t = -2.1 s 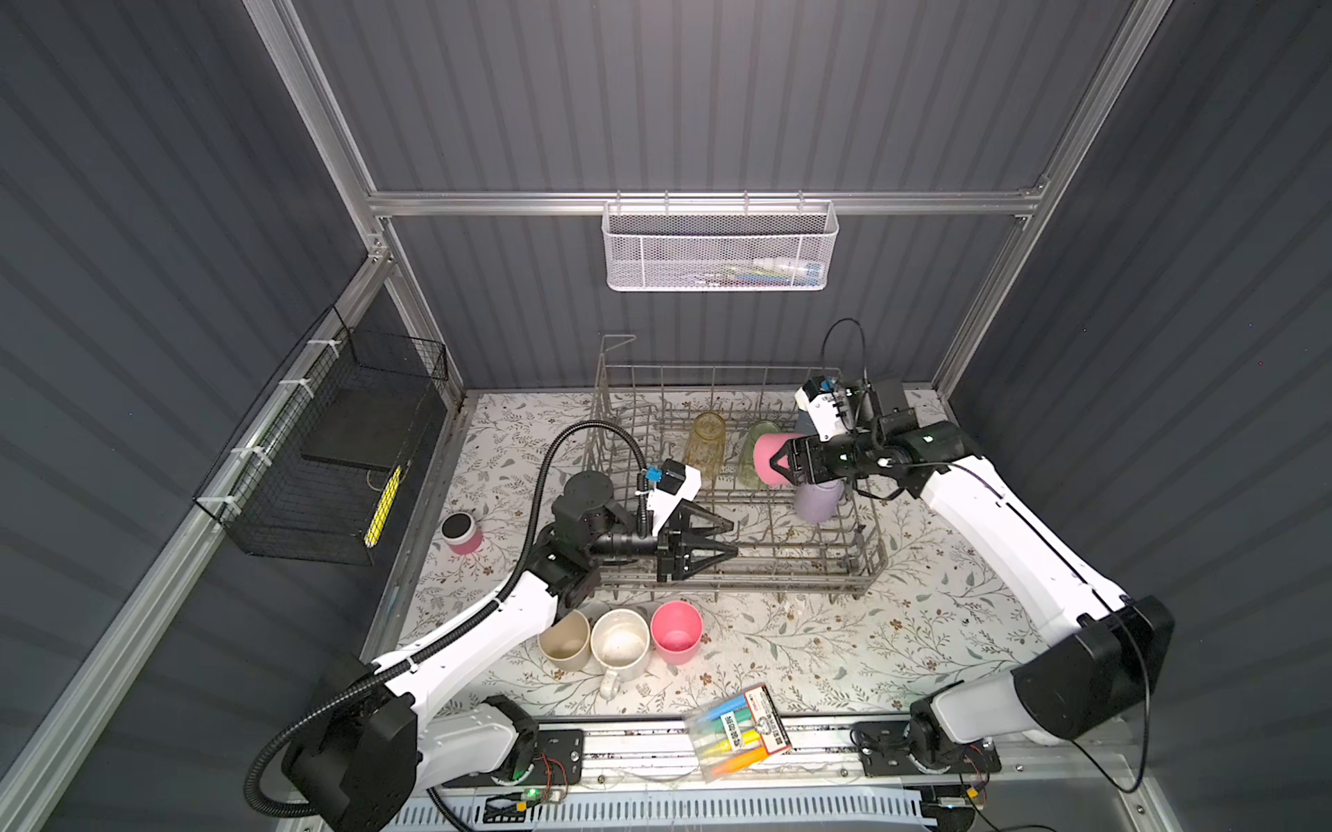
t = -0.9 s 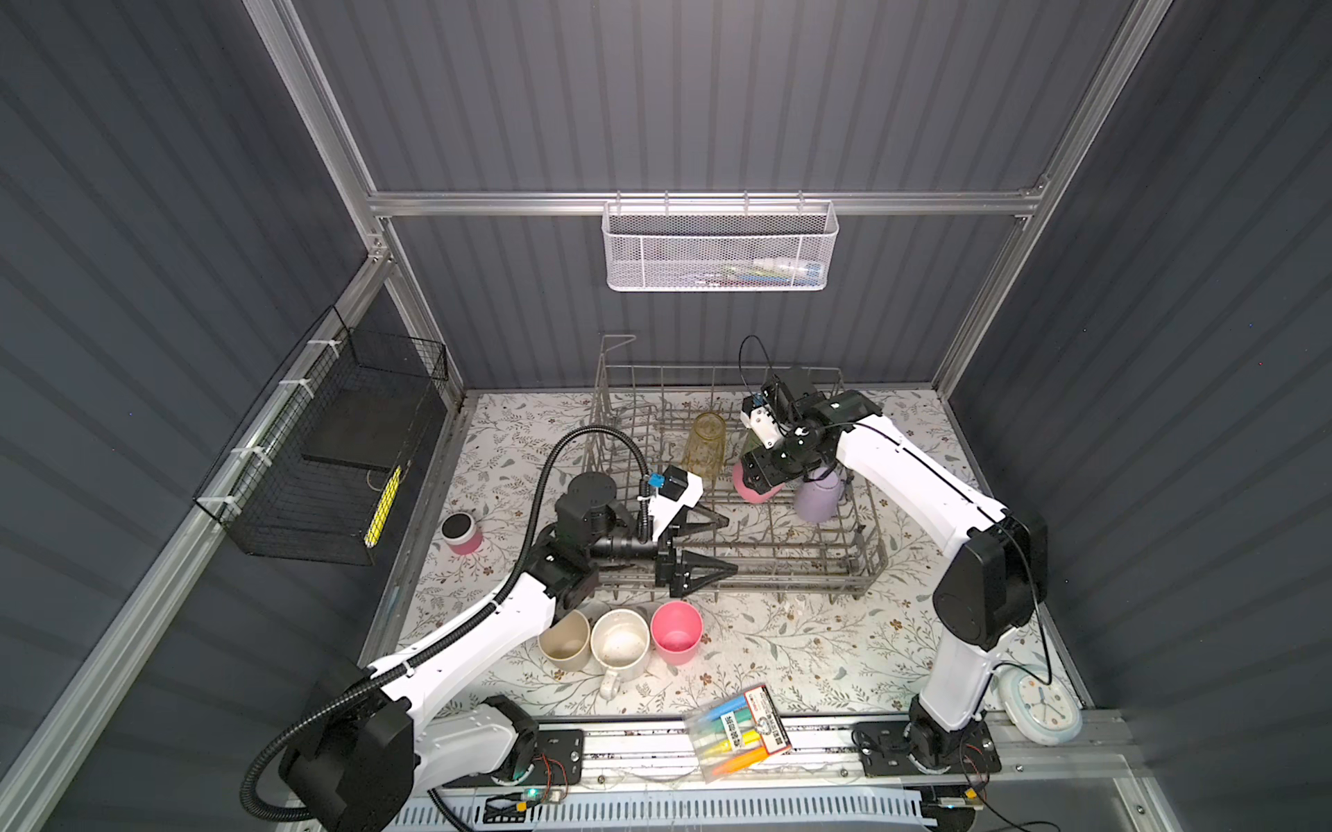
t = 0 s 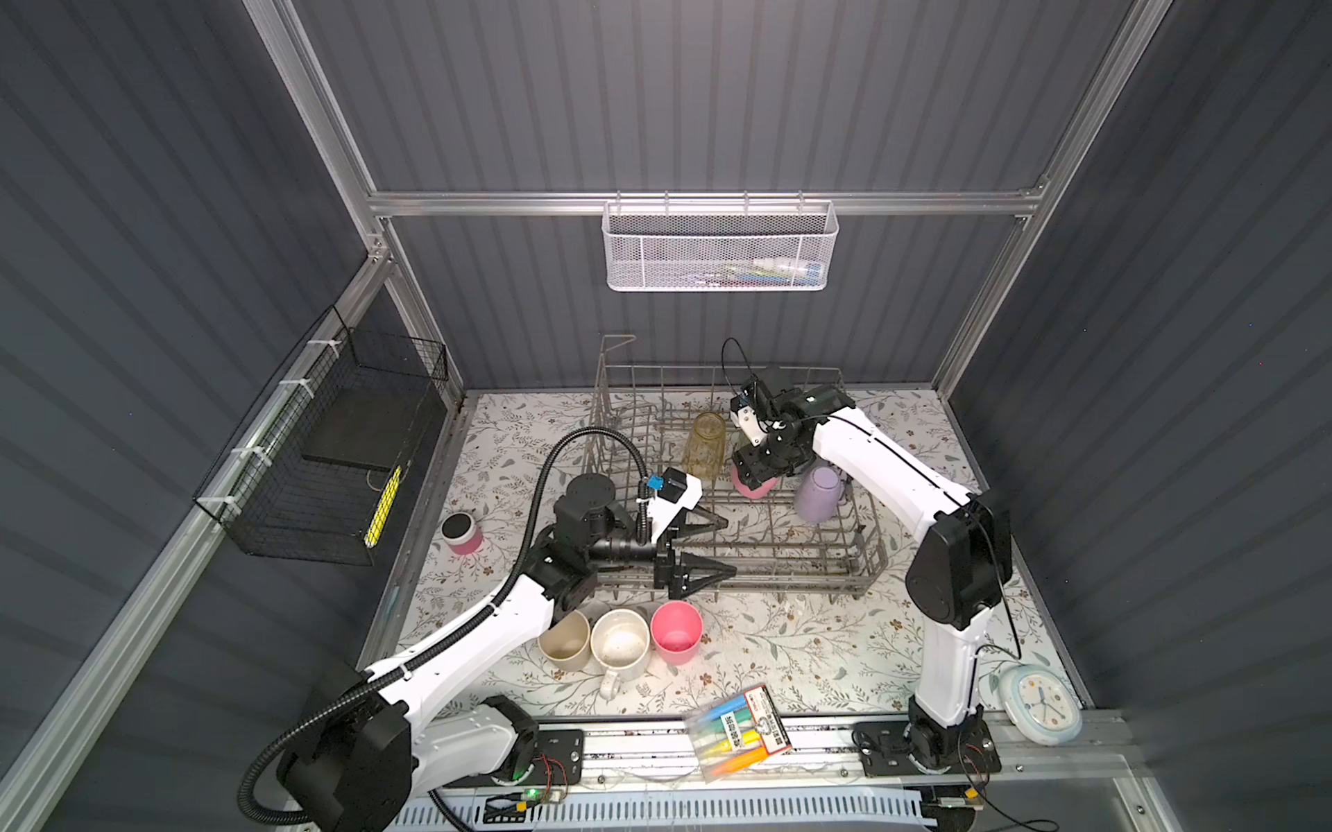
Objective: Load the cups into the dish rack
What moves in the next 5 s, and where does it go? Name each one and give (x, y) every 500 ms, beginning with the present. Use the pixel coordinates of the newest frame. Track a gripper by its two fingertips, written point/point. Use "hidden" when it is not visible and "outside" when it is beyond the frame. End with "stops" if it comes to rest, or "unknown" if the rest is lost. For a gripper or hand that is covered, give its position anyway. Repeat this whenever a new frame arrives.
robot's left gripper: (728, 523)/(736, 569) (728, 524)/(736, 570) (728, 526)/(735, 572) (728, 526)/(735, 572) (727, 527)/(735, 573) (725, 527)/(733, 573) (702, 518)/(721, 560) (670, 493)/(700, 521) (628, 458)/(652, 469) (617, 447)/(637, 458) (610, 447)/(632, 463)
robot's right gripper: (743, 477)/(774, 461) (739, 482)/(768, 466) (736, 488)/(766, 470) (733, 489)/(766, 469) (731, 487)/(766, 467) (736, 472)/(775, 454) (761, 484)/(799, 464) (733, 566)/(751, 526) (698, 632)/(705, 590) (670, 659)/(674, 625) (667, 661)/(669, 635)

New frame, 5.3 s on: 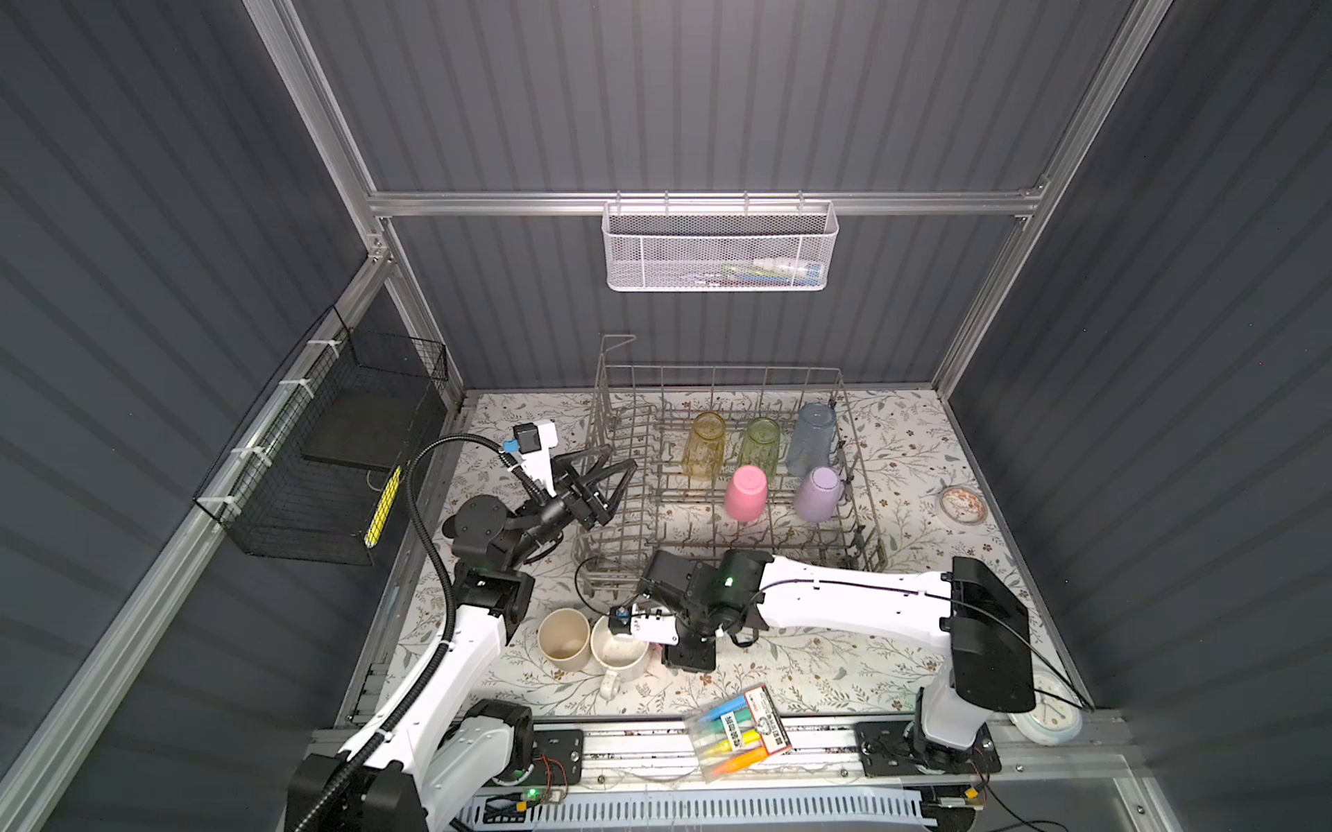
pink plastic cup: hidden hidden hidden (670, 584) (679, 546) (689, 509) (682, 488) stops
robot's left gripper: (607, 447)/(630, 463) (607, 449)/(631, 465) (607, 449)/(631, 465) (615, 449)/(638, 470) (637, 451)/(647, 478) (650, 454)/(649, 484) (664, 463)/(664, 493) (671, 472)/(675, 502) stops
robot's right gripper: (667, 661)/(668, 637) (672, 654)/(672, 646) (671, 636)/(671, 635) (688, 578)/(688, 577) (710, 534)/(710, 533) (709, 512)/(709, 511) (697, 486)/(697, 486) stops

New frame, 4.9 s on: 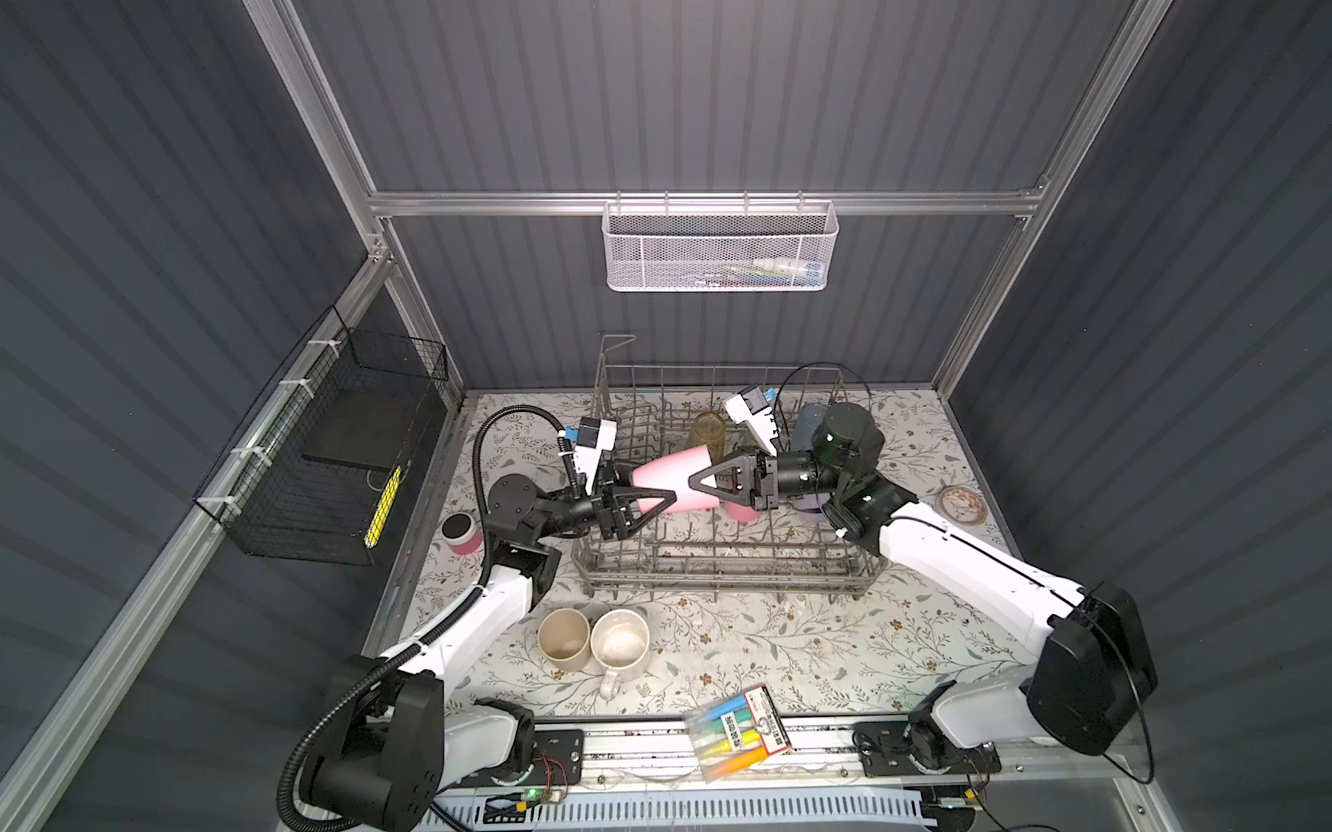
pink plastic cup: (674, 480) (676, 480) (674, 453) (669, 445) (667, 456) (669, 466) (671, 476) (673, 483) stops
robot's left gripper: (671, 474)/(675, 497) (671, 473)/(675, 499) (658, 446)/(675, 463) (644, 438)/(674, 449) (655, 454)/(688, 467) (656, 465)/(688, 481) (655, 464)/(687, 480) (660, 469)/(691, 485) stops
robot's right gripper: (690, 485)/(689, 484) (709, 484)/(708, 476) (788, 452)/(799, 447) (830, 459)/(846, 461) (836, 468)/(853, 471) (841, 475)/(857, 479) stops

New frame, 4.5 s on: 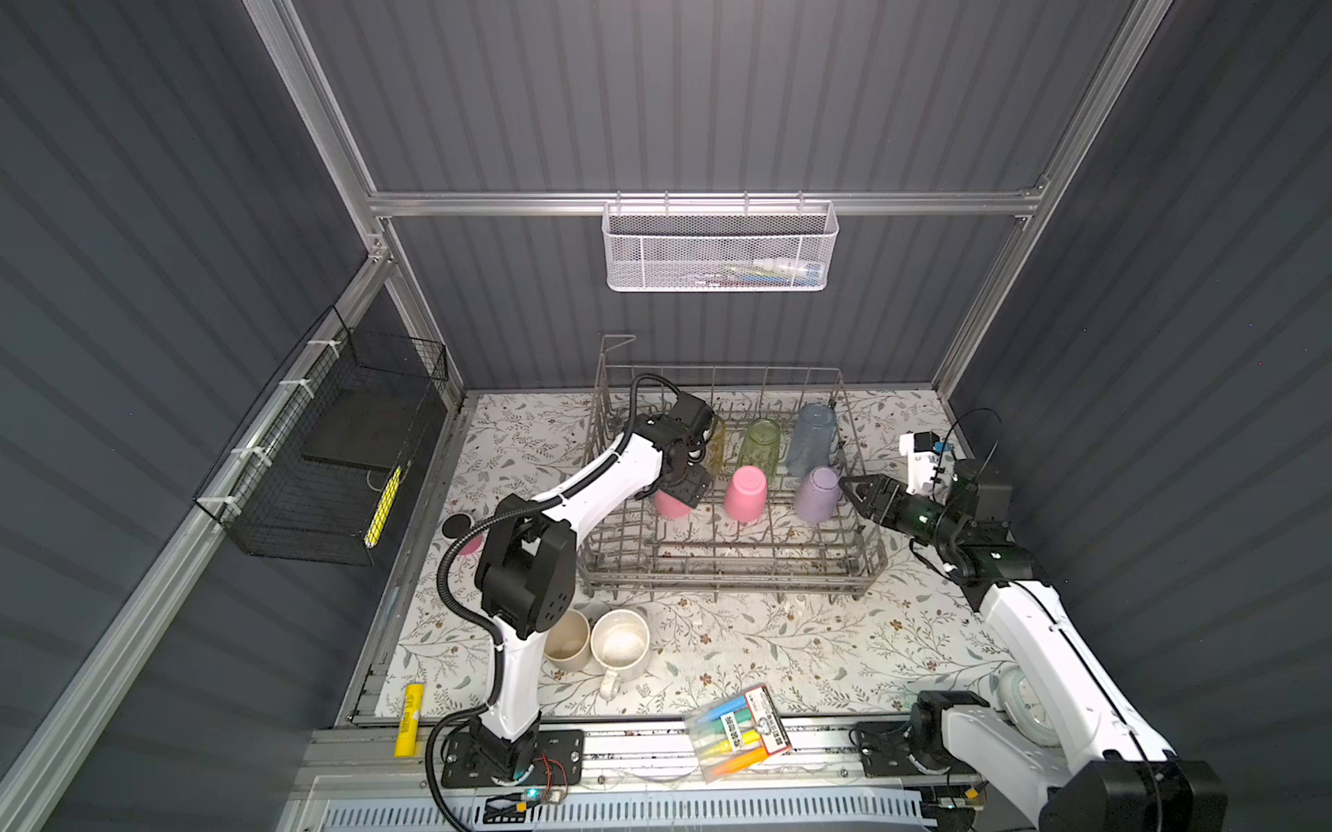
robot's left gripper: (658, 469)/(694, 489) (657, 464)/(697, 485) (644, 432)/(690, 451) (628, 453)/(674, 469) (609, 451)/(651, 458) (593, 447)/(632, 449) stops
robot's right gripper: (842, 480)/(858, 485) (842, 480)/(859, 485) (842, 480)/(858, 485) (773, 516)/(789, 496) (674, 617)/(681, 580) (652, 662)/(652, 623) (631, 684)/(626, 651) (628, 683)/(623, 657) (622, 671)/(619, 654) (622, 672)/(621, 665) (626, 675)/(625, 670)

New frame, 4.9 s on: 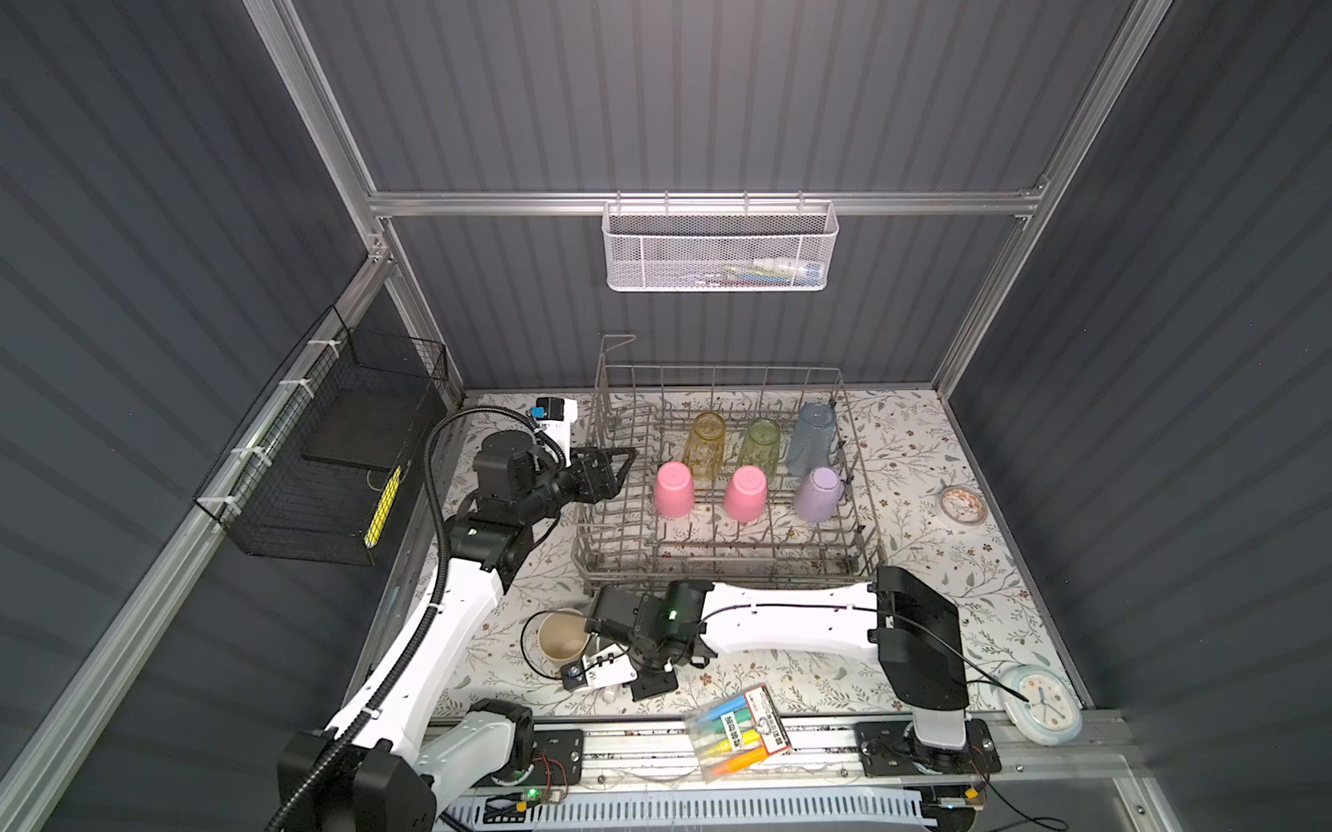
white mug: hidden hidden (626, 632) (644, 623) (676, 564) (705, 501) (713, 473) (709, 471) (703, 476) (695, 483) (693, 480)
robot's left gripper: (596, 449)/(631, 451) (595, 451)/(630, 452) (596, 451)/(630, 452) (597, 450)/(632, 452) (611, 445)/(642, 451) (635, 444)/(658, 464) (658, 451)/(673, 483) (681, 467)/(695, 502) stops
robot's right gripper: (626, 675)/(625, 671) (631, 672)/(630, 667) (635, 666)/(634, 661) (656, 639)/(656, 634) (691, 581)/(691, 577) (728, 497)/(728, 495) (732, 477)/(731, 476) (728, 475)/(727, 475) (727, 481)/(725, 480) (714, 488)/(712, 488) (712, 487)/(711, 487)

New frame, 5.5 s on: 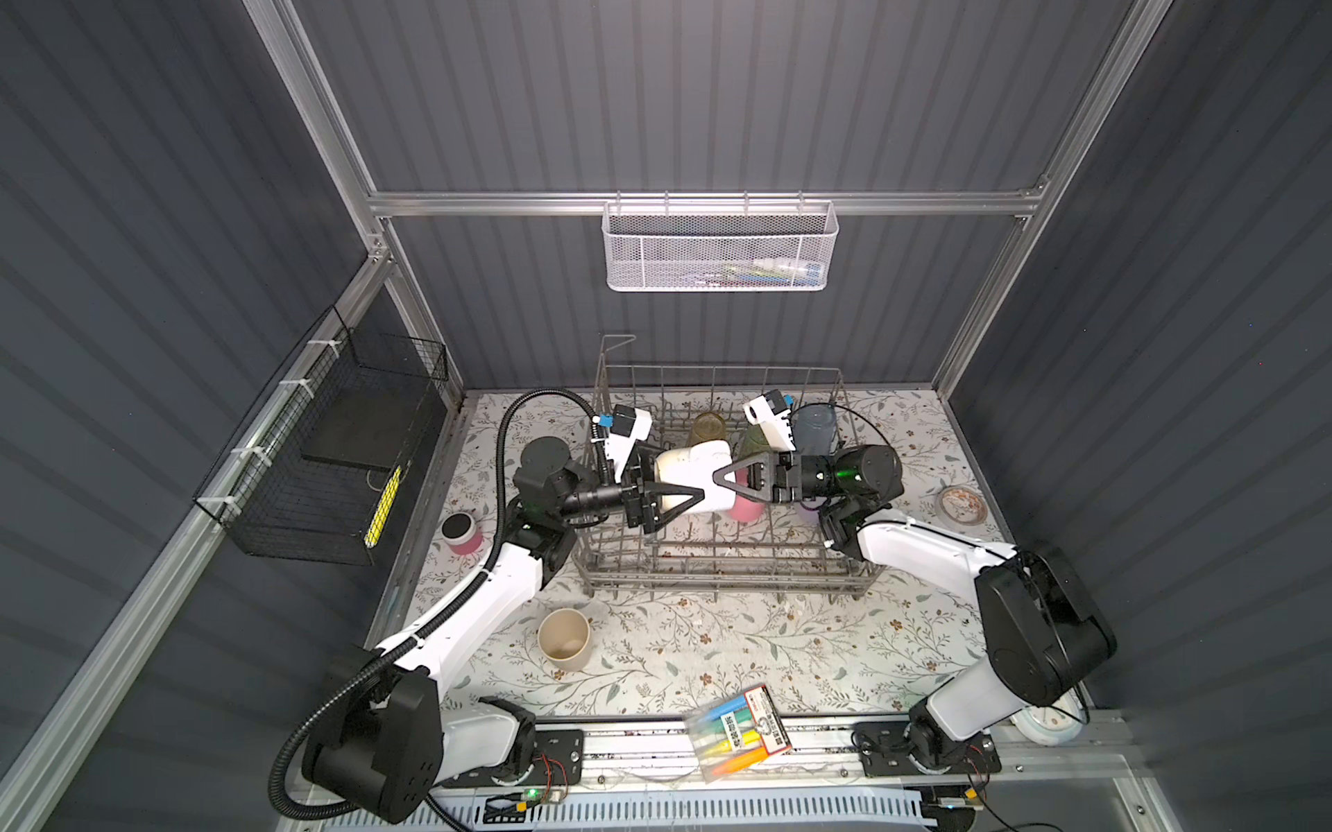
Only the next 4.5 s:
white mug: (695, 478) (700, 477) (705, 476) (710, 474) (699, 487) (689, 500) (681, 510) (679, 520) stops
robot's left gripper: (692, 461)/(704, 494) (692, 461)/(704, 494) (690, 466)/(705, 494) (698, 459)/(721, 485) (706, 470)/(736, 498) (669, 478)/(705, 506) (659, 484)/(696, 513) (662, 494)/(698, 521) stops
robot's right gripper: (714, 484)/(713, 483) (730, 483)/(720, 480) (773, 482)/(764, 478) (810, 471)/(813, 467) (831, 481)/(841, 481) stops

